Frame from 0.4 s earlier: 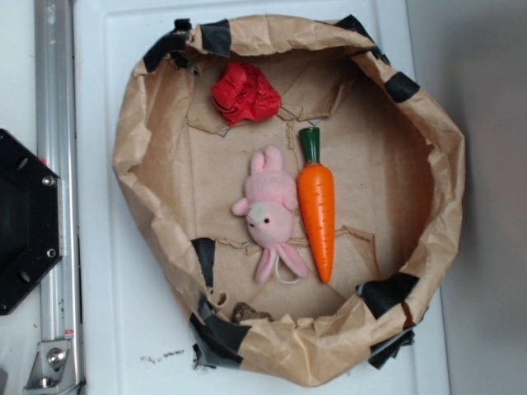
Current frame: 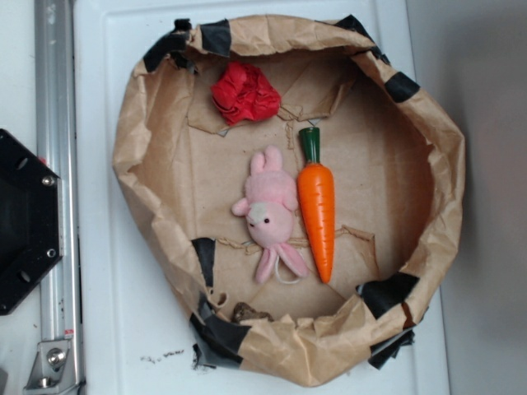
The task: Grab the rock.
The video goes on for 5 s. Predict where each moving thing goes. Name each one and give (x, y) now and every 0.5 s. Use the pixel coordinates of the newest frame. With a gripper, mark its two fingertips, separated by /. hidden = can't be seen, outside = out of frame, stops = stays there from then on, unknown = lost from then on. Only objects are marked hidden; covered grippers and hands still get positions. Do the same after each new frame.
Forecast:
brown rock: (251, 318) (251, 318) (251, 318) (251, 318) hidden hidden hidden (231, 323) (231, 323) hidden hidden
robot's right gripper: outside (119, 138)/(173, 242) (225, 204)/(287, 263) (223, 269)/(277, 327) (231, 296)/(277, 350) (227, 323)/(255, 358) (235, 306)/(249, 326) (275, 228)/(291, 246) (259, 238)/(292, 273) (208, 295)/(259, 356) (202, 320)/(247, 380)

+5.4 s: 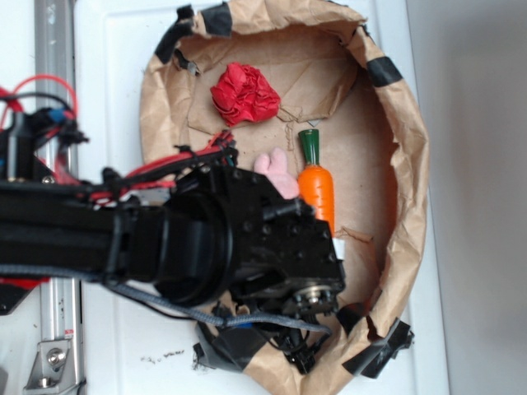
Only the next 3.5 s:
robot's right gripper: (207, 333)/(241, 379) (222, 312)/(251, 363) (285, 206)/(298, 236) (278, 173)/(295, 213) (223, 249)/(255, 318) (210, 301)/(237, 369) (214, 300)/(234, 355) (248, 202)/(273, 268)

